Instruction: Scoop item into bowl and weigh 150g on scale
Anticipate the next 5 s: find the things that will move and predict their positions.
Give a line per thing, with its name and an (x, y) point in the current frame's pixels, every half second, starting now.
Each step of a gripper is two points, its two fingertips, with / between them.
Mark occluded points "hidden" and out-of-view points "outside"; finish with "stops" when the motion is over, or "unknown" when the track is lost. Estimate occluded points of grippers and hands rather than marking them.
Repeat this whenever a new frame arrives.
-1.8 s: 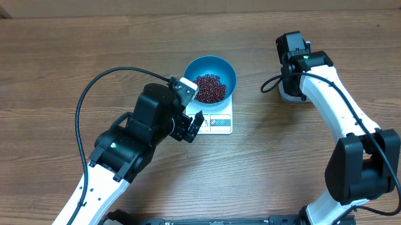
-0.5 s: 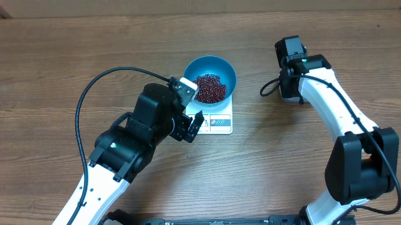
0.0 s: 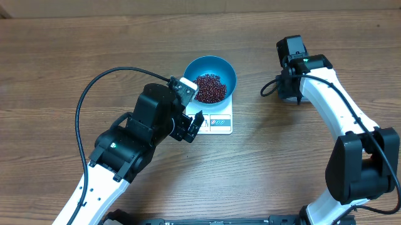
robot's right gripper: (295, 89)/(295, 89) (293, 88)/(293, 88) (295, 88)/(295, 88) (297, 87)/(297, 87) (296, 86)/(296, 86) (300, 86)/(300, 86) (298, 86)/(298, 86) (303, 86)/(303, 86) (307, 87)/(307, 87) stops

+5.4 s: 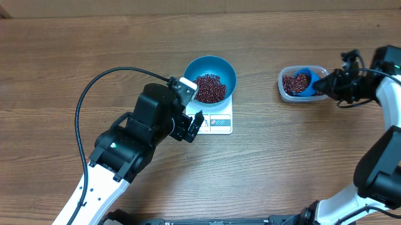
blue measuring scoop: (306, 83) (321, 82) (320, 75) (311, 68) (278, 66) (249, 61) (222, 67) (212, 73) (213, 73) (214, 73) (217, 71)
robot's right gripper: (315, 86)/(315, 86) (333, 86)/(333, 86) (332, 82)/(332, 82) (326, 75)/(326, 75) (291, 73)/(291, 73) (264, 67)/(264, 67) (234, 71)/(234, 71) (223, 76)/(223, 76) stops

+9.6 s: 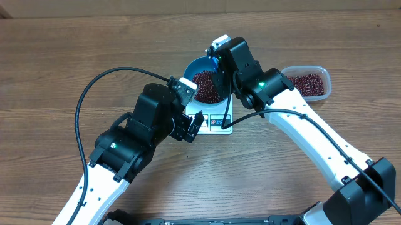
blue measuring scoop: (217, 66) (217, 66) (217, 67) (214, 68) (211, 71) (210, 71) (210, 74) (207, 77) (202, 82) (201, 81) (207, 82)
robot's right gripper: (223, 72)/(223, 72) (223, 72)/(223, 72) (223, 72)/(223, 72) (220, 75)/(220, 75) (218, 78)/(218, 78) (217, 77)/(217, 77) (218, 82)/(218, 82) (212, 87)/(212, 87) (206, 92)/(206, 92) (210, 89)/(210, 89) (216, 84)/(216, 84)

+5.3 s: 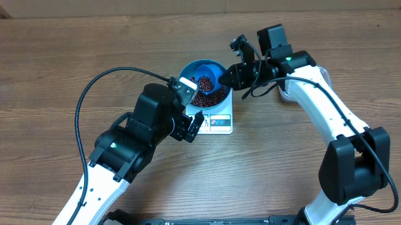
blue measuring scoop: (210, 79) (211, 78) (217, 78) (222, 76) (221, 74) (219, 74) (217, 73) (218, 71) (219, 70) (224, 67) (226, 66)
robot's right gripper: (221, 80)/(221, 80) (223, 79)/(223, 79) (229, 79)/(229, 79) (234, 76)/(234, 76) (232, 77)/(232, 77) (229, 75)/(229, 75) (230, 74)/(230, 74) (225, 76)/(225, 76) (228, 74)/(228, 74) (231, 72)/(231, 72) (232, 72)/(232, 72)

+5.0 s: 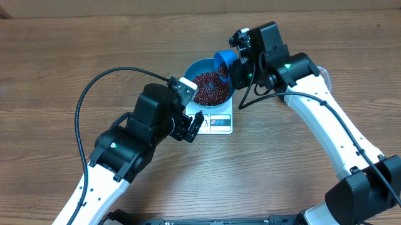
blue measuring scoop: (226, 66) (224, 64) (223, 63) (222, 67) (221, 69) (222, 70) (221, 70) (215, 71) (226, 56) (278, 46) (311, 63)
robot's right gripper: (232, 72)/(232, 72) (231, 71)/(231, 71) (230, 70)/(230, 70) (229, 74)/(229, 74) (227, 74)/(227, 74) (228, 75)/(228, 75) (228, 75)/(228, 75) (223, 76)/(223, 76) (241, 59)/(241, 59) (292, 53)/(292, 53) (318, 67)/(318, 67)

